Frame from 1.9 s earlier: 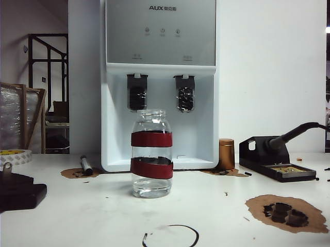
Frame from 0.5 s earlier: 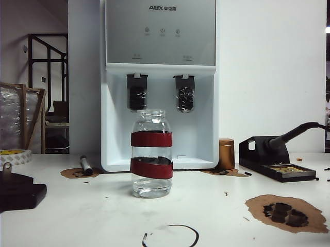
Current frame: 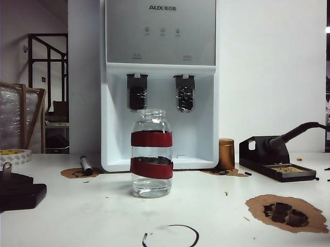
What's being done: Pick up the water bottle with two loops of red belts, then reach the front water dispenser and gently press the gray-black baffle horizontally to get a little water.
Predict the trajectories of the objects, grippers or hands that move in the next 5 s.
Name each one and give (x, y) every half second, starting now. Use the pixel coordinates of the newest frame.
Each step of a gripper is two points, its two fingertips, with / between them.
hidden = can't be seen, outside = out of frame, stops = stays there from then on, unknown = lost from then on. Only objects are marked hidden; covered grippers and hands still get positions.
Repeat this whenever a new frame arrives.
robot's left gripper: outside (52, 3)/outside (46, 33)/(69, 8) (65, 21)/outside (77, 14)/outside stops
robot's right gripper: outside outside outside outside (303, 69)/(305, 71) (293, 74)/(307, 90) (290, 53)/(317, 77) outside/(291, 15) (205, 82)/(233, 96) (188, 101)/(217, 111) (172, 143)/(207, 148)

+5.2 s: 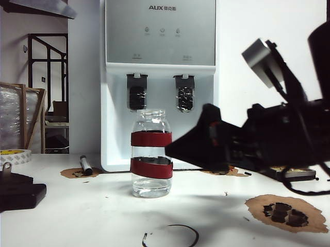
clear bottle with two red bands: (152, 154) (152, 154) (152, 154) (152, 154) (141, 139) (134, 117) (137, 119) (146, 130) (135, 116) (132, 120) (131, 118)
robot's right gripper: (166, 151)/(201, 156) (146, 141)/(181, 147) (136, 145)/(171, 151) (128, 149)/(163, 155) (129, 144)/(156, 149) (118, 110)/(144, 116) (124, 119)/(150, 122) (132, 124)/(157, 127) (123, 111)/(147, 115) (121, 115)/(143, 118) (120, 114)/(142, 117)

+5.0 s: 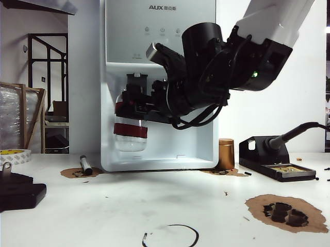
clear bottle with two red bands: (131, 118) (136, 109) (144, 121) (147, 109) (146, 112) (146, 121) (147, 142) (142, 157) (140, 158) (132, 160) (147, 158)
robot's right gripper: (120, 114)/(142, 117) (123, 102)/(144, 105) (131, 108)/(153, 111) (133, 105)/(156, 109) (139, 110)/(163, 119) (126, 110)/(150, 121) (135, 135)/(160, 138) (124, 153)/(152, 152) (125, 152)/(154, 154) (114, 155)/(143, 158) (135, 157)/(163, 153)

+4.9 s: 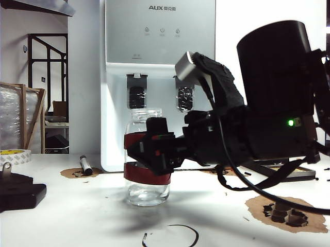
robot's left gripper: (75, 12)/outside (75, 12)/outside (75, 12)/outside (75, 12)/outside (71, 16)/outside (43, 16)/(49, 13) outside outside stops
robot's right gripper: (134, 157)/(163, 153) (132, 158)/(161, 154) (130, 192)/(171, 183) (172, 141)/(193, 141) (208, 91)/(210, 91) (242, 40)/(242, 40) (298, 4)/(298, 4) outside outside outside outside

